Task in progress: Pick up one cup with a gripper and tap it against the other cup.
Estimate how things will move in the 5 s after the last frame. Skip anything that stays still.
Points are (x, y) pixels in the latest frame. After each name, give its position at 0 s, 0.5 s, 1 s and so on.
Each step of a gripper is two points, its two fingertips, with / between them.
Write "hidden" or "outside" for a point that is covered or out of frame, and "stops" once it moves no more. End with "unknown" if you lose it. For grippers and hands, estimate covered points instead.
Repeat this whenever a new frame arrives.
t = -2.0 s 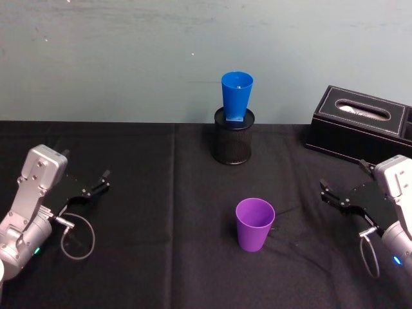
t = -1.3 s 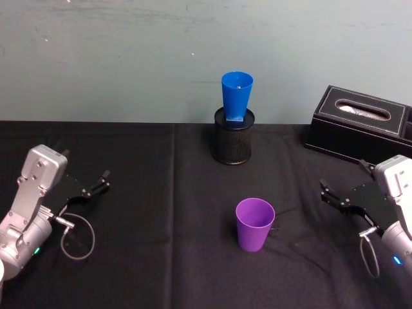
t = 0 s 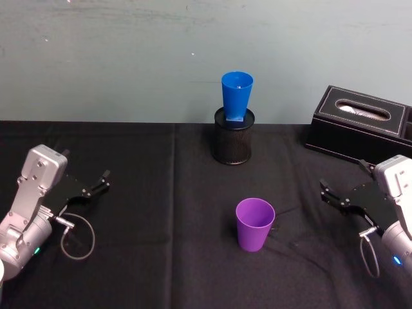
purple plastic cup: (254, 224) (254, 224) (254, 224) (254, 224) (254, 224) (254, 224) (254, 224) (254, 224) (254, 223) (255, 222) (255, 213)
robot's right gripper: (323, 184)/(360, 165) (323, 184)/(360, 165) (323, 184)/(360, 165) (323, 179)/(360, 161) (315, 211)/(341, 186) (279, 245)/(294, 212) (255, 241)/(269, 208) (240, 230)/(256, 198) (238, 228)/(254, 198) (239, 225)/(252, 200) (239, 221)/(251, 198)

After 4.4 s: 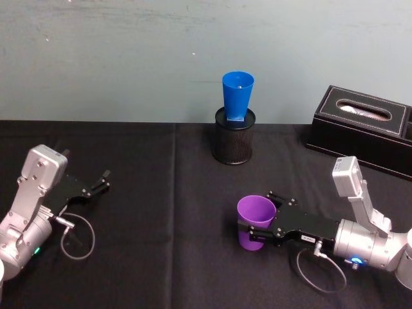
purple plastic cup: (255, 222) (255, 218) (256, 194) (257, 164) (256, 157) stops
robot's right gripper: (239, 226)/(253, 199) (239, 224)/(251, 201) (240, 193)/(254, 170) (239, 159)/(255, 137) (238, 155)/(254, 132) stops

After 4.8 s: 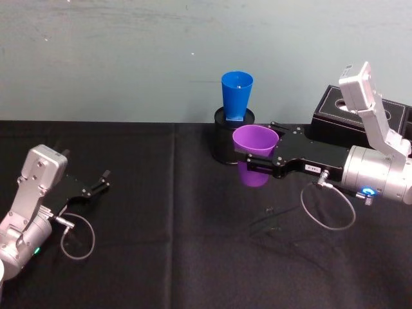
purple plastic cup: (255, 154) (255, 154) (255, 154) (255, 154) (255, 149) (251, 128) (246, 109) (242, 98) (241, 93) (241, 89) (240, 89)
robot's right gripper: (237, 155)/(252, 132) (237, 155)/(252, 132) (237, 155)/(252, 132) (237, 155)/(252, 132) (237, 153)/(252, 129) (232, 125)/(249, 105) (229, 103)/(247, 86) (224, 93)/(243, 78) (223, 88)/(243, 74) (223, 83)/(243, 69) (221, 83)/(241, 70)

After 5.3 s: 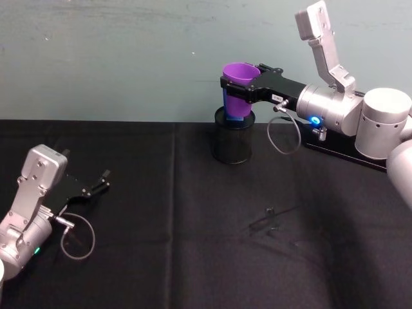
purple plastic cup: (240, 89) (245, 88) (245, 85) (246, 83) (246, 83) (245, 82) (245, 82) (245, 82) (245, 87) (245, 92) (247, 101)
robot's right gripper: (223, 83)/(243, 71) (227, 82)/(248, 70) (227, 79)/(249, 67) (228, 77)/(250, 66) (228, 76)/(250, 65) (228, 76)/(250, 64) (228, 76)/(250, 65) (228, 76)/(250, 65) (228, 80)/(249, 67) (226, 87)/(248, 73) (229, 96)/(250, 82)

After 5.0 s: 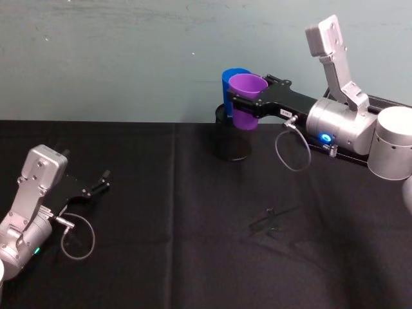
purple plastic cup: (247, 101) (248, 113) (252, 127) (251, 136) (250, 146) (248, 151) (248, 151) (248, 151) (248, 151) (248, 151) (248, 155)
robot's right gripper: (229, 96)/(250, 82) (230, 108)/(250, 93) (234, 123)/(253, 106) (233, 134)/(251, 116) (232, 145)/(249, 126) (230, 149)/(246, 130) stops

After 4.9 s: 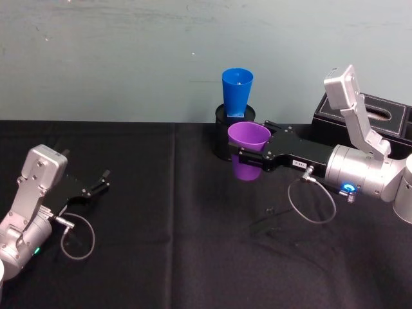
purple plastic cup: (248, 151) (250, 171) (256, 200) (252, 205) (251, 211) (250, 215) stops
robot's right gripper: (230, 148)/(247, 129) (233, 172)/(248, 149) (239, 205)/(253, 181) (236, 207)/(251, 184) (235, 213)/(249, 190) (235, 217)/(249, 195) (234, 219)/(250, 193) (235, 211)/(254, 181) (261, 169)/(292, 150) (272, 177)/(306, 162) (272, 176)/(306, 161)

